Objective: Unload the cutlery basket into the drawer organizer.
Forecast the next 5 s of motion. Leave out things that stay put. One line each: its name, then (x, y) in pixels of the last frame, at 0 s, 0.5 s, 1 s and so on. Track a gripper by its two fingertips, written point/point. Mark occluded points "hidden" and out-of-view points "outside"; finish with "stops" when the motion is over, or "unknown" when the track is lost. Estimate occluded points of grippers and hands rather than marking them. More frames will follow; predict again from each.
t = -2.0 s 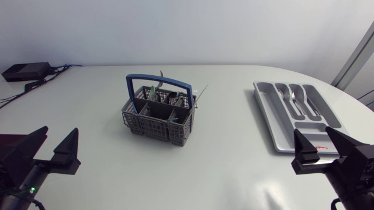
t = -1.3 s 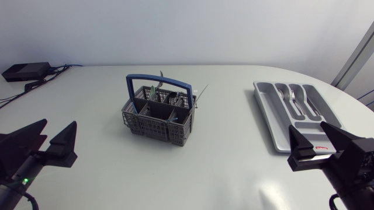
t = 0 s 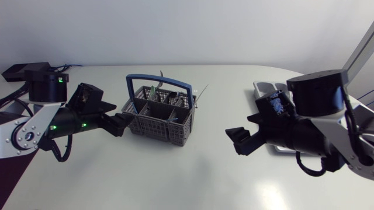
blue chopstick: (136, 113) (136, 113) (136, 113) (126, 87) (138, 82) (169, 96) (182, 101) (183, 104) (212, 101) (262, 95) (290, 98)
robot's left gripper: (117, 106)/(136, 117) (127, 102)/(140, 110) (137, 106)/(140, 108) (133, 88)/(133, 88) (132, 53)/(133, 53) (176, 80)/(176, 80) (188, 84)/(189, 84) (188, 84)/(189, 84) (147, 7)/outside (146, 67)/(160, 82) (158, 105)/(166, 128)
robot's right gripper: (224, 133)/(248, 120) (218, 136)/(240, 122) (215, 136)/(238, 121) (213, 137)/(235, 121) (210, 141)/(231, 117) (193, 141)/(210, 113) (184, 133)/(196, 115) (187, 124)/(188, 123) (193, 130)/(193, 130) (258, 102)/(259, 102) (289, 115)/(289, 115)

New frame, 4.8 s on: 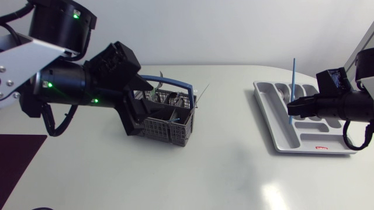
blue chopstick: (292, 91) (287, 109) (273, 122) stops
blue chopstick: (173, 122) (173, 122) (173, 122) hidden hidden hidden (148, 67) (163, 83) (183, 105) (186, 107) (190, 110)
robot's left gripper: (153, 88)/(164, 109) (162, 112)/(167, 135) (169, 113)/(173, 135) (176, 110)/(181, 128) (179, 113)/(181, 120) (172, 104)/(172, 104) (154, 57)/(155, 58) (160, 48)/(161, 48) (190, 77)/(190, 77) (195, 79)/(196, 79) (194, 78)/(195, 78)
robot's right gripper: (287, 107)/(287, 107) (284, 121)/(285, 121) (274, 124)/(279, 124) (270, 119)/(288, 118) (263, 115)/(283, 111) (253, 118)/(273, 111) (234, 117)/(254, 106) (224, 115)/(242, 101) (200, 123)/(214, 106) (187, 132)/(197, 119) (187, 127)/(188, 126)

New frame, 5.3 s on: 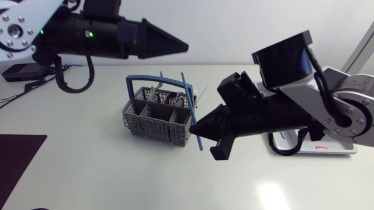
blue chopstick: (192, 111) (245, 101) (278, 101) (281, 117) (280, 122) (278, 125) (278, 125) (278, 125) (278, 125) hidden hidden
metal table knife: (197, 101) (197, 101) (197, 101) (197, 101) hidden hidden hidden (187, 82) (187, 74) (196, 91) (203, 106)
robot's left gripper: (182, 48)/(190, 47) (124, 10)/(135, 5) (159, 76)/(175, 92) (183, 90)/(197, 107) (202, 88)/(214, 103) (203, 92)/(212, 103) (207, 91)/(208, 93) (197, 75)/(197, 75) (194, 43)/(194, 43) (213, 66)/(213, 66) (219, 75)/(219, 75)
robot's right gripper: (189, 132)/(190, 131) (241, 110)/(241, 110) (278, 121)/(278, 121) (281, 127)/(282, 127) (274, 129)/(287, 128) (275, 122)/(292, 120) (273, 122)/(292, 120) (264, 120)/(283, 116) (245, 112)/(264, 103) (218, 140)/(230, 122) (198, 171)/(204, 145)

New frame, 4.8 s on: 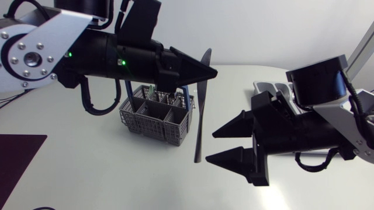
metal table knife: (203, 106) (203, 107) (204, 107) (201, 117) (250, 95) (313, 80) (337, 87) (334, 95) (321, 103) (316, 107) hidden
robot's left gripper: (218, 73)/(218, 73) (220, 73)/(220, 73) (221, 73)/(221, 73) (215, 27)/(228, 24) (177, 24)/(195, 24) (141, 49)/(158, 57) (124, 55)/(142, 65) (114, 62)/(133, 73) (99, 70)/(118, 80) (84, 78)/(104, 87) (97, 95)/(113, 103)
robot's right gripper: (204, 161)/(213, 136) (195, 170)/(199, 152) (191, 153)/(191, 151) (192, 157)/(192, 156) (234, 126)/(235, 125) (306, 103)/(307, 103) (328, 108)/(328, 108) (328, 114)/(329, 114) (319, 114)/(325, 114) (312, 103)/(329, 101) (240, 106)/(256, 98)

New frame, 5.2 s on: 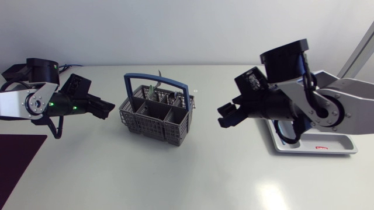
grey cutlery basket with blue handle: (157, 113) (157, 113) (163, 114) (172, 119) (175, 123) (175, 123) (177, 124) (182, 127) (177, 142) stops
metal fork: (157, 88) (157, 88) (159, 90) (165, 94) (168, 97) (168, 97) (168, 99) (165, 105) (151, 130) (151, 130) (150, 133)
light green plastic spoon: (151, 96) (151, 96) (153, 98) (159, 103) (162, 106) (162, 106) (161, 108) (159, 117) (153, 146) (153, 146) (154, 150)
dark metal spoon: (170, 99) (170, 99) (175, 99) (183, 103) (186, 107) (186, 107) (186, 107) (183, 110) (172, 124) (172, 124) (167, 121)
small silver spoon: (177, 103) (177, 103) (178, 103) hidden hidden hidden hidden (168, 120) (167, 141) stops
robot's left gripper: (101, 98)/(116, 106) (115, 101)/(125, 106) (131, 107)/(134, 110) (144, 127)/(147, 130) (130, 120)/(134, 123) (134, 95)/(137, 97) (150, 96)/(152, 98) (148, 114)/(150, 116) (161, 144)/(162, 149) (131, 129)/(133, 133) (145, 148)/(145, 151)
robot's right gripper: (218, 112)/(234, 102) (200, 125)/(213, 116) (195, 126)/(198, 123) (211, 129)/(213, 128) (219, 125)/(221, 123) (203, 141)/(204, 139) (199, 145)/(200, 144) (213, 134)/(214, 133) (215, 132)/(216, 131) (220, 128)/(221, 127) (210, 123)/(211, 122)

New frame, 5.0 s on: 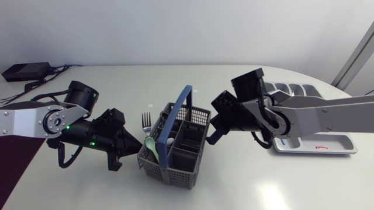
grey cutlery basket with blue handle: (176, 142) (182, 140) (183, 139) (183, 139) (183, 140) (185, 139) (184, 135) (178, 130) stops
metal fork: (150, 133) (154, 141) (156, 142) (156, 142) (157, 144) (167, 146) (181, 144) (186, 139) stops
light green plastic spoon: (154, 150) (167, 156) (169, 156) (169, 156) (171, 157) (182, 158) (198, 152) (201, 141) stops
dark metal spoon: (167, 121) (161, 124) (161, 125) (161, 125) (162, 126) (164, 130) (167, 134) (167, 138) stops
small silver spoon: (169, 142) (178, 141) (180, 141) (180, 141) (181, 142) (187, 142) (192, 138) (191, 131) stops
robot's left gripper: (145, 148)/(145, 151) (159, 157)/(159, 161) (140, 115)/(142, 117) (143, 96)/(145, 97) (157, 108)/(158, 108) (159, 116)/(159, 117) (151, 130)/(151, 131) (140, 134)/(141, 134) (138, 136)/(139, 137) (140, 139)/(140, 139) (135, 135)/(136, 137)
robot's right gripper: (210, 123)/(211, 122) (198, 109)/(199, 108) (218, 122)/(219, 121) (219, 161)/(220, 160) (213, 174)/(214, 173) (216, 162)/(217, 161) (221, 141)/(222, 140) (219, 130)/(220, 129) (223, 138)/(223, 137) (217, 141)/(218, 140) (220, 134)/(225, 128)

